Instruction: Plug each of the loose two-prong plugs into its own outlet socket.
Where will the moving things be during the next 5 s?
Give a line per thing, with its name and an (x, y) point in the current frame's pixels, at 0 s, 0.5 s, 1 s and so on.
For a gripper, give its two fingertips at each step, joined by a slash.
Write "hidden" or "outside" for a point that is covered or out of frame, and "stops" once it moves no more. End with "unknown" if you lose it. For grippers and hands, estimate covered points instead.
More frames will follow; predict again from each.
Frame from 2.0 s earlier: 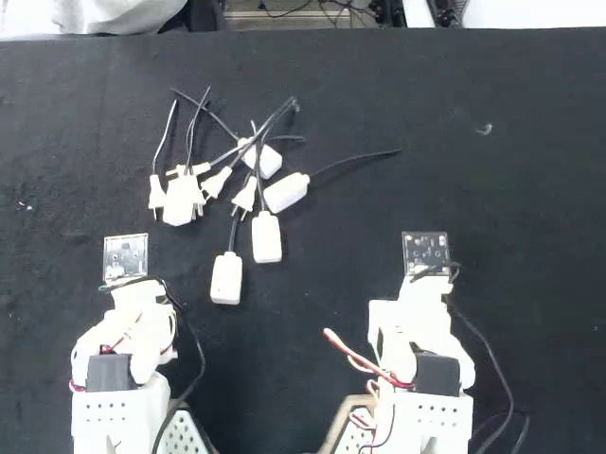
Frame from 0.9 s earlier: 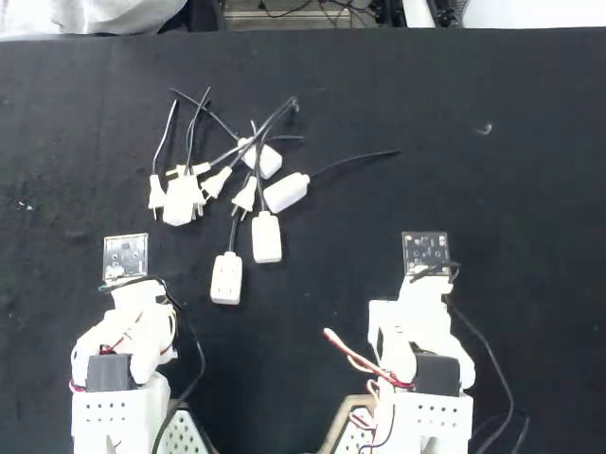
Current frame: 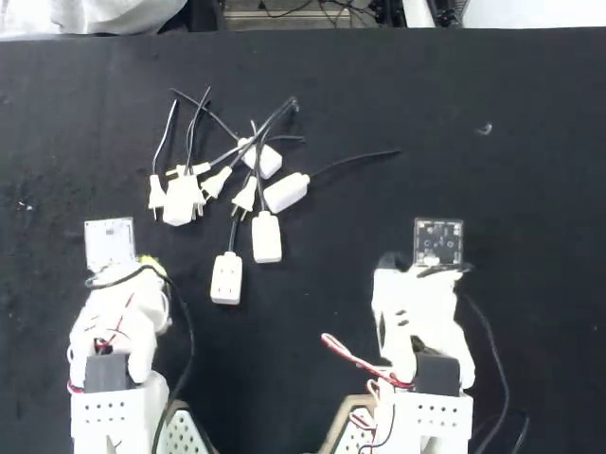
white outlet socket with black cord: (226, 277) (226, 277) (226, 277) (226, 277) (226, 277) (212, 279) (172, 286) (142, 290) (157, 296) (201, 303) (190, 306)
left gripper: (121, 265)/(149, 263) (120, 226)/(157, 229) (134, 211)/(175, 212) (196, 250)/(236, 254) (216, 262)/(251, 265) (215, 266)/(237, 270) (180, 270)/(198, 270) (154, 273)/(176, 282) (165, 277)/(193, 289) (199, 281)/(233, 290) (181, 274)/(204, 281)
right gripper: (390, 253)/(418, 250) (389, 196)/(424, 191) (398, 179)/(438, 172) (359, 189)/(392, 186) (357, 190)/(390, 188) stops

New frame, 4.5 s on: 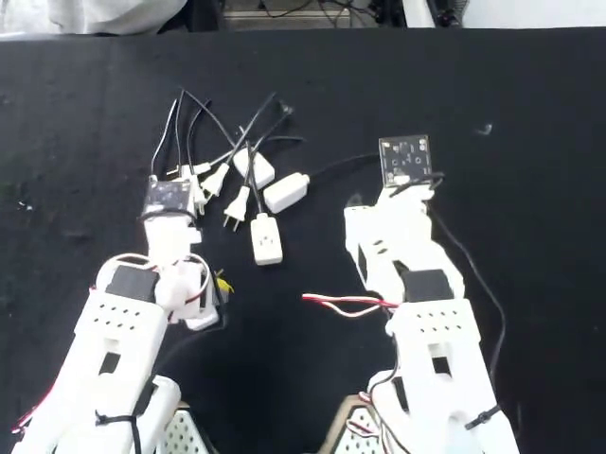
white outlet socket with black cord: (201, 303) (190, 306) (180, 310) (198, 320) (228, 333) (228, 333) (234, 332) (243, 295) (229, 283) (200, 296) (200, 295)
left gripper: (199, 281)/(233, 290) (181, 274)/(204, 281) (163, 267)/(175, 271) (170, 268)/(180, 273) (190, 276)/(201, 287) (193, 290)/(200, 321) (204, 300)/(203, 324) (216, 287)/(215, 305) (197, 292)/(202, 314) (169, 301)/(166, 330) (168, 267)/(180, 287)

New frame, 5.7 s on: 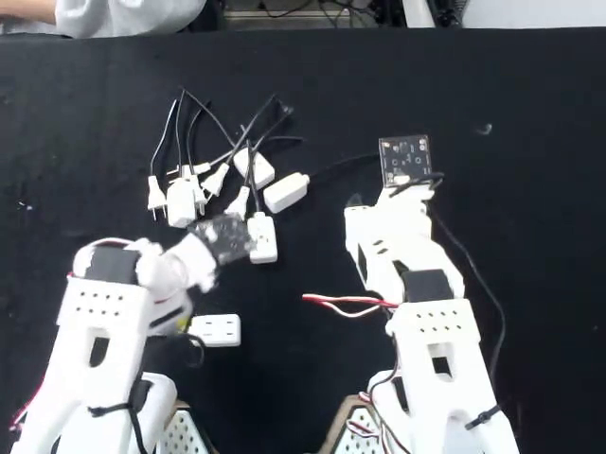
white outlet socket with black cord: (212, 331) (228, 328) (244, 324) (246, 323) (246, 325) (241, 340) stops
left gripper: (180, 307)/(187, 330) (201, 314)/(206, 337) (223, 320)/(225, 344) (223, 319)/(224, 346) (225, 323)/(224, 352) (208, 331)/(205, 361) (190, 324)/(195, 348) (189, 325)/(199, 346) (162, 312)/(178, 322) (134, 298)/(156, 297) (133, 298)/(153, 297)
right gripper: (357, 195)/(389, 191) (357, 195)/(389, 191) (357, 195)/(389, 191) (357, 195)/(389, 191) (357, 195)/(389, 191) (357, 195)/(389, 191) (357, 195)/(389, 191) (357, 195)/(389, 191) (328, 192)/(358, 187) (287, 188)/(315, 182) (237, 184)/(265, 178)

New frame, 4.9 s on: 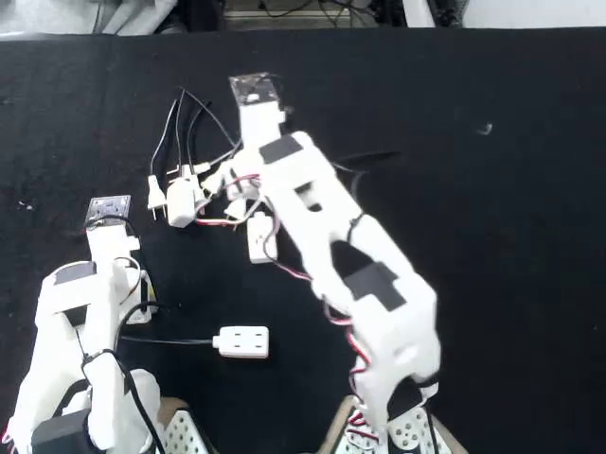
white two-prong plug with black cord: (238, 205) (236, 204) (236, 204) hidden hidden hidden hidden hidden hidden hidden (383, 299)
white outlet socket with black cord: (262, 237) (261, 236) (262, 235) (264, 233) (267, 232) (267, 233) (272, 239) (287, 237) stops
right gripper: (239, 184)/(266, 178) (233, 183)/(259, 177) (232, 186)/(257, 180) (229, 197)/(253, 192) (234, 193)/(252, 188) (241, 195)/(253, 191) (268, 215)/(280, 210) (361, 253)/(372, 248) (380, 275)/(392, 270) (379, 278)/(390, 274) (377, 282)/(388, 278)

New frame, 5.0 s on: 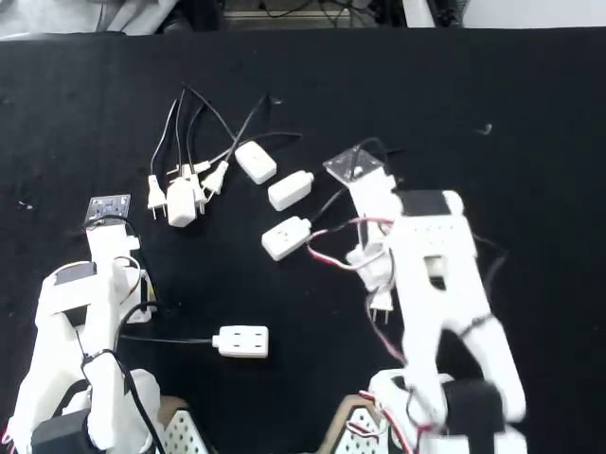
white two-prong plug with black cord: (383, 299) (380, 301) (362, 301) (328, 301) (329, 301) (329, 301) (329, 301) (329, 301) (328, 302) (322, 306) (305, 315)
right gripper: (377, 282)/(388, 278) (374, 284)/(386, 281) (355, 285)/(368, 282) (324, 284)/(338, 278) (334, 283)/(351, 266) (333, 297)/(342, 272) (326, 312)/(332, 286) (324, 307)/(332, 286) (323, 309)/(332, 289) (319, 315)/(327, 297) (309, 324)/(313, 307)

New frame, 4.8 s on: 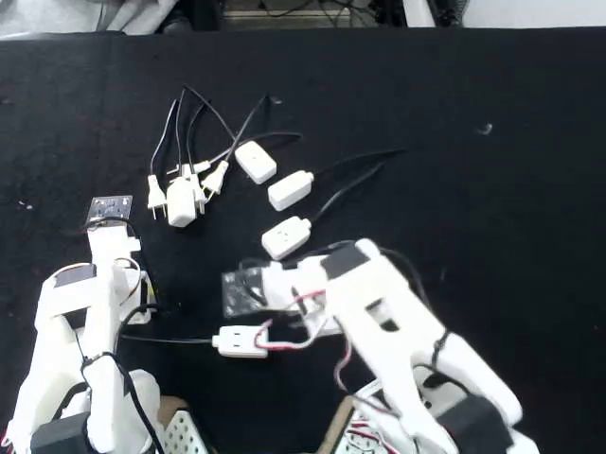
white two-prong plug with black cord: (307, 316) (303, 313) (304, 316) (306, 317) (310, 309) (316, 296) (323, 286) hidden hidden (306, 219) (306, 219)
left gripper: (133, 298)/(153, 297) (133, 298)/(153, 297) (133, 298)/(153, 297) (133, 298)/(153, 297) (133, 298)/(153, 297) (133, 298)/(153, 297) (136, 288)/(157, 288) (157, 245)/(175, 246) (186, 220)/(203, 222) (234, 212)/(249, 216) (285, 220)/(294, 225)
right gripper: (312, 325)/(314, 307) (306, 323)/(311, 305) (307, 325)/(312, 307) (310, 327)/(313, 309) (312, 319)/(317, 301) (317, 306)/(324, 289) (322, 289)/(332, 273) (318, 260)/(332, 248) (308, 243)/(323, 232) (302, 233)/(317, 223) (302, 233)/(317, 223)

